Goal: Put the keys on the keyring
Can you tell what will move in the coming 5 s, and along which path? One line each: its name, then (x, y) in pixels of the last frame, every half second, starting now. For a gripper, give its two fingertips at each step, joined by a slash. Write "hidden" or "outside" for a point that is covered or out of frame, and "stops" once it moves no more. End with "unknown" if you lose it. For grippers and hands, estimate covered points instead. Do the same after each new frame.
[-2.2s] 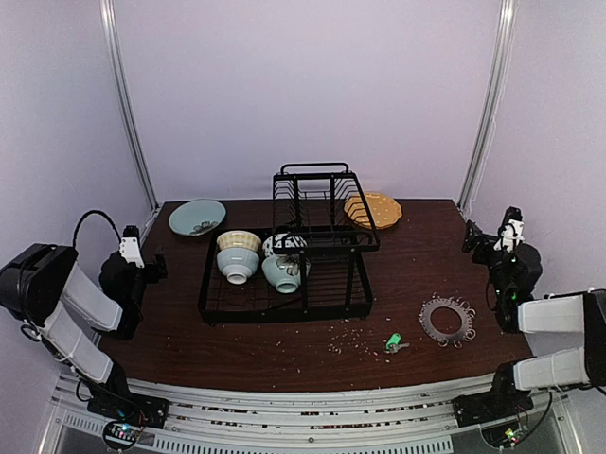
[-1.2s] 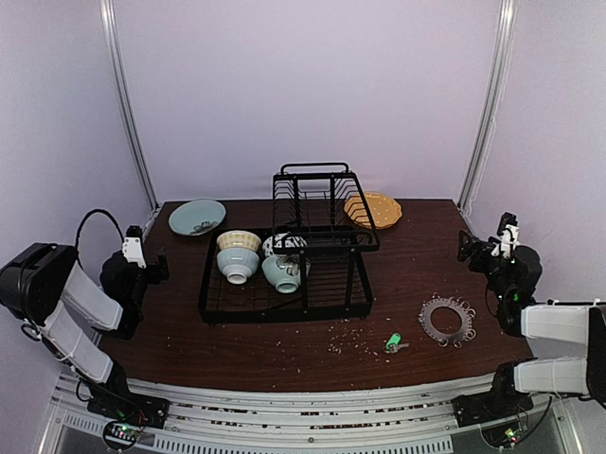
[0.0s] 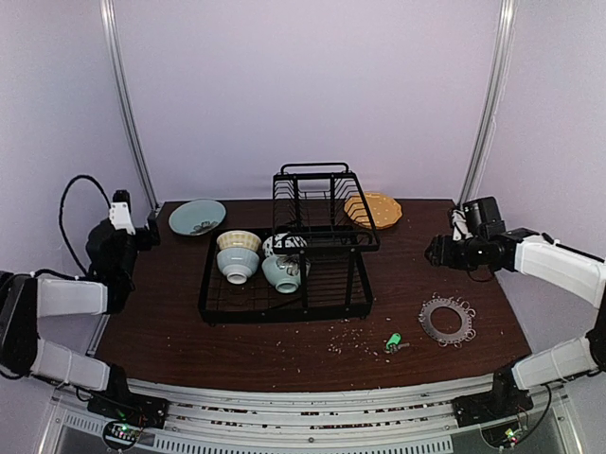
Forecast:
black wire dish rack: (295, 257) (295, 257) (295, 257) (295, 257) (295, 257) (295, 257) (295, 257) (295, 255) (292, 234) (290, 213) (289, 205)
yellow checked bowl: (239, 243) (239, 243) (239, 243) (239, 243) (239, 243) (239, 243) (239, 243) (239, 241) (239, 223) (239, 205) (240, 199)
pale blue ribbed bowl: (238, 264) (238, 264) (238, 264) (238, 264) (238, 264) (238, 264) (238, 264) (238, 261) (238, 241) (238, 221) (239, 214)
white spotted bowl: (284, 248) (284, 248) (284, 248) (284, 248) (284, 248) (284, 248) (284, 248) (284, 245) (282, 227) (279, 208) (278, 201)
teal floral bowl: (285, 271) (285, 271) (285, 271) (285, 271) (285, 271) (285, 271) (285, 271) (285, 269) (282, 247) (279, 225) (278, 218)
robot's left gripper: (120, 215)/(154, 213) (161, 153)/(194, 165) (178, 171)/(204, 190) (181, 174)/(206, 197) (187, 181)/(211, 206) (239, 296)/(250, 320) (231, 335)/(231, 335) (216, 325)/(216, 325) (221, 297)/(221, 297) (228, 271)/(228, 271) (222, 263)/(222, 263)
robot's right gripper: (427, 253)/(447, 257) (397, 300)/(417, 295) (435, 278)/(453, 279) (431, 287)/(442, 287) (432, 294)/(442, 293) (398, 274)/(405, 275) (391, 302)/(391, 302) (353, 313)/(353, 313) (331, 291)/(331, 291) (322, 265)/(322, 265) (332, 258)/(332, 258)

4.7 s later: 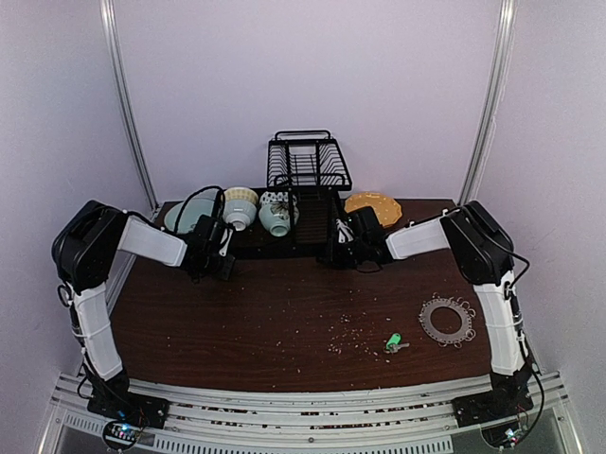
metal disc with keyrings: (446, 321) (446, 321) (446, 321) (446, 321) (447, 323) (438, 316) (388, 311) (309, 348) (283, 370) stops
robot's left gripper: (224, 264)/(224, 264) (220, 250)/(235, 256) (226, 244)/(251, 258) (227, 254)/(251, 268) (226, 254)/(251, 270) (225, 252)/(249, 268) (217, 247)/(242, 262) (200, 241)/(228, 254) (209, 243)/(235, 258) (222, 239)/(247, 256) (221, 240)/(246, 259)
robot's right gripper: (321, 258)/(321, 258) (373, 236)/(389, 237) (436, 298)/(458, 299) (429, 281)/(441, 281) (435, 289)/(440, 289) (439, 294)/(439, 294) (352, 292)/(352, 292) (263, 357)/(263, 357) (318, 295)/(327, 279) (400, 342)/(395, 321) (388, 354)/(382, 339)

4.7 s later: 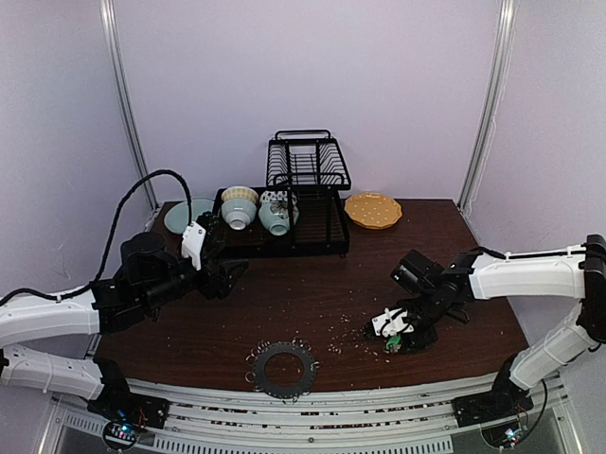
key with green tag: (395, 343) hidden hidden hidden (360, 320) (342, 286) (333, 282) stops
robot's left gripper: (221, 244)/(246, 262) (221, 240)/(246, 258) (221, 239)/(246, 258) (220, 238)/(246, 256) (226, 240)/(249, 260) (289, 248)/(296, 275) (313, 248)/(316, 267) (325, 260)/(325, 273) (324, 260)/(325, 277) (327, 266)/(328, 275) (328, 265)/(329, 277)
robot's right gripper: (400, 351)/(393, 329) (389, 356)/(383, 342) (390, 356)/(387, 349) (387, 349)/(387, 349) (366, 314)/(366, 314) (340, 262)/(340, 262) (337, 267)/(337, 267) stops

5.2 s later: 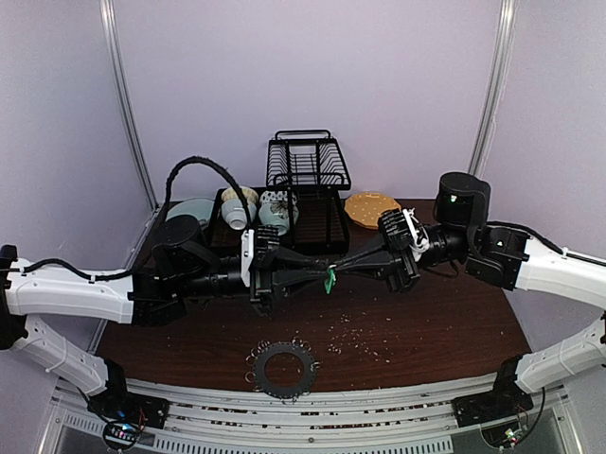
key with green tag: (330, 278) (331, 277) (332, 276) (325, 268) (322, 270) (323, 268) (323, 267) (323, 269) (322, 267) (324, 270) (325, 274)
robot's left gripper: (325, 264)/(327, 273) (325, 262)/(327, 271) (328, 267)/(328, 267) (311, 254)/(311, 254) (317, 264)/(317, 264) stops
robot's right gripper: (335, 266)/(335, 266) (335, 266)/(335, 266) (336, 268)/(335, 264) (356, 276)/(356, 250) (335, 286)/(335, 266) (335, 284)/(335, 264) (331, 286)/(332, 263) (339, 280)/(340, 256) (333, 284)/(334, 261) (331, 285)/(331, 263) (329, 276)/(330, 254)

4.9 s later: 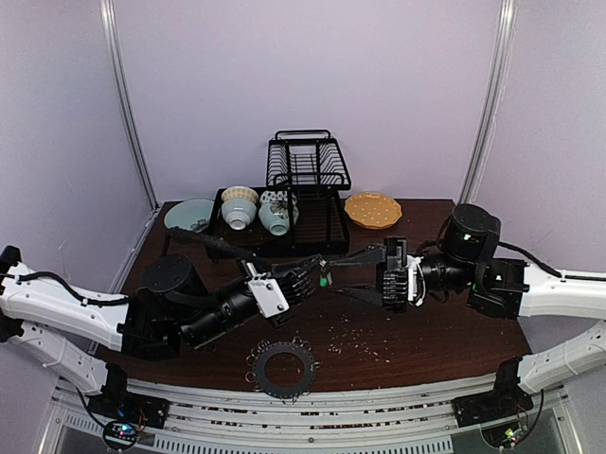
key with green tag: (325, 274) (328, 270) (331, 280) (335, 291) (340, 292) (341, 295) (341, 295) (342, 281) (339, 256) (343, 245) (331, 254)
robot's left gripper: (318, 259)/(318, 259) (320, 262)/(320, 262) (321, 266)/(321, 266) (322, 274)/(322, 274) (333, 282)/(333, 282) (334, 283)/(334, 283) (334, 282)/(334, 282) (332, 273)/(332, 273) (332, 248)/(332, 248) (342, 227)/(342, 227) (331, 242)/(331, 242)
robot's right gripper: (329, 284)/(329, 262) (344, 244)/(347, 222) (343, 266)/(342, 244) (356, 277)/(354, 248) (356, 282)/(354, 252) (348, 289)/(346, 261) (350, 288)/(348, 260) (352, 284)/(351, 258) (347, 269)/(349, 245) (347, 265)/(351, 235) (342, 272)/(347, 238)

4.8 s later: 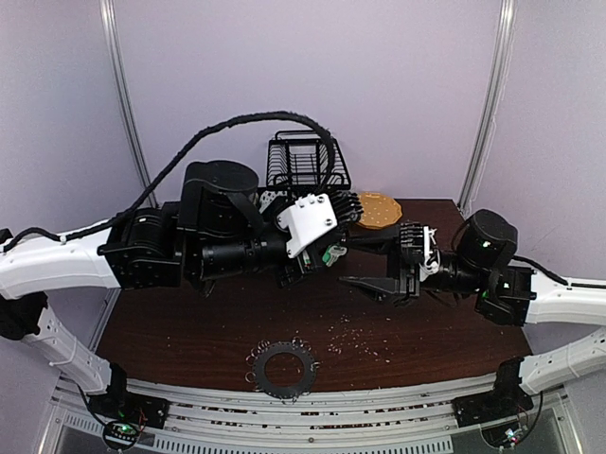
key with green tag: (333, 254) (329, 253) (326, 249) (326, 247) (325, 245) (323, 242) (325, 249) (329, 262) (329, 264) (325, 267) (319, 272)
robot's left gripper: (340, 236)/(340, 236) (324, 241)/(324, 241) (320, 232)/(320, 232) (320, 228)/(320, 228) (323, 231)/(323, 231) (321, 234)/(321, 234) (308, 234)/(314, 252) (323, 258)/(324, 264) (324, 262)/(324, 262) (324, 262)/(324, 262) (315, 263)/(315, 263)
robot's right gripper: (340, 275)/(343, 242) (345, 252)/(351, 229) (335, 239)/(342, 223) (329, 239)/(334, 228) (330, 235)/(333, 230) (331, 236)/(331, 236) (332, 247)/(332, 247) (330, 266)/(330, 266) (330, 267)/(330, 267) (331, 266)/(331, 266) (338, 281)/(340, 260)

